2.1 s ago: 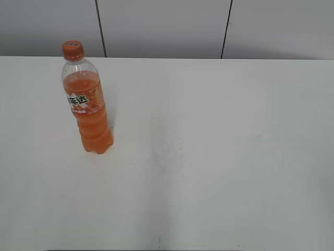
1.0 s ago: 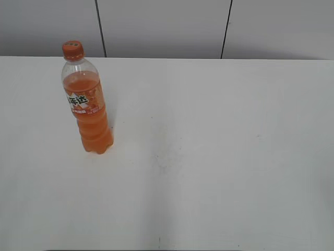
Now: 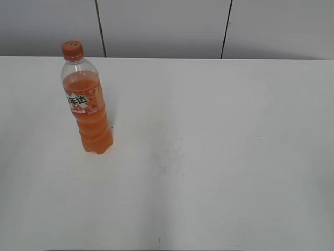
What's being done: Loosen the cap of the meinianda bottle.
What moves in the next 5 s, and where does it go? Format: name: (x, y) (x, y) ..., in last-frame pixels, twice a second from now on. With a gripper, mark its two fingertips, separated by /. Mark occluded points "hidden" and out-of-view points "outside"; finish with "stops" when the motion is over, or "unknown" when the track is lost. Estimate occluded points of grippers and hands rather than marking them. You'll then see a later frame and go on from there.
orange Meinianda soda bottle: (88, 102) (88, 102) (88, 102) (88, 102) (88, 102) (88, 102) (88, 102) (88, 102) (89, 102) (108, 93) (146, 93)
robot's left gripper: outside outside outside outside/(29, 62) (42, 97)/(57, 114) (61, 118)/(66, 138) (83, 119)/(84, 137) (103, 117)/(103, 136) (107, 123)/(106, 137) (123, 121)/(123, 135) (179, 107)/(179, 123)

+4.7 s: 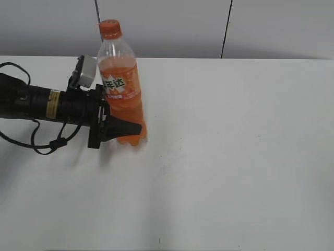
orange Meinianda soda bottle: (122, 87) (159, 96) (175, 102) (175, 104) stops
robot's left gripper: (141, 113)/(141, 127) (190, 112)/(190, 129) (186, 127)/(187, 142) stops
robot's right gripper: outside outside outside outside outside outside outside outside outside outside (265, 0)/(291, 10)

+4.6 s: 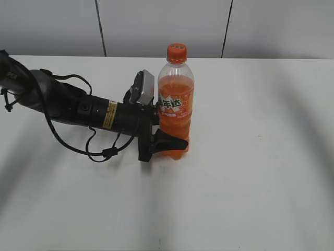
robot's right gripper: outside (230, 5)/(256, 15) (158, 23)/(186, 33) (157, 30)/(185, 37) (160, 40)/(188, 46) (162, 40)/(187, 46) (163, 44)/(188, 49) (165, 51)/(189, 55) (169, 52)/(185, 55) (169, 52)/(185, 54) (169, 55)/(183, 51)

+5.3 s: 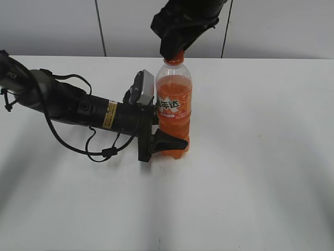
robot's right gripper: (168, 57)/(178, 50) (168, 59)/(173, 49) (170, 62)/(169, 49) (171, 63)/(167, 49) (172, 63)/(164, 50) (170, 64)/(163, 51) (171, 65)/(162, 50) (171, 69)/(162, 50) (168, 59)/(162, 38) (153, 30)/(170, 20) (163, 22)/(188, 25)

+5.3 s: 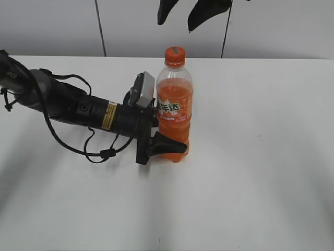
robot's right gripper: (162, 21)/(188, 26) (166, 43)/(190, 47) (162, 51)/(186, 56) (164, 56)/(183, 60) (165, 58)/(182, 58) (167, 62)/(178, 55) (171, 64)/(174, 52) (171, 66)/(167, 53) (173, 66)/(164, 53) stops

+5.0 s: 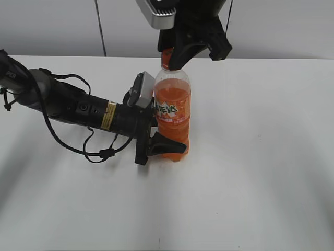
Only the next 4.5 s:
robot's right gripper: (172, 66)/(163, 53) (168, 68)/(159, 51) (159, 55)/(153, 36) (150, 27)/(163, 17) (166, 16)/(188, 18) (167, 30)/(189, 34) (167, 44)/(189, 48) (163, 51)/(185, 55) (162, 59)/(183, 62) (163, 59)/(182, 62)

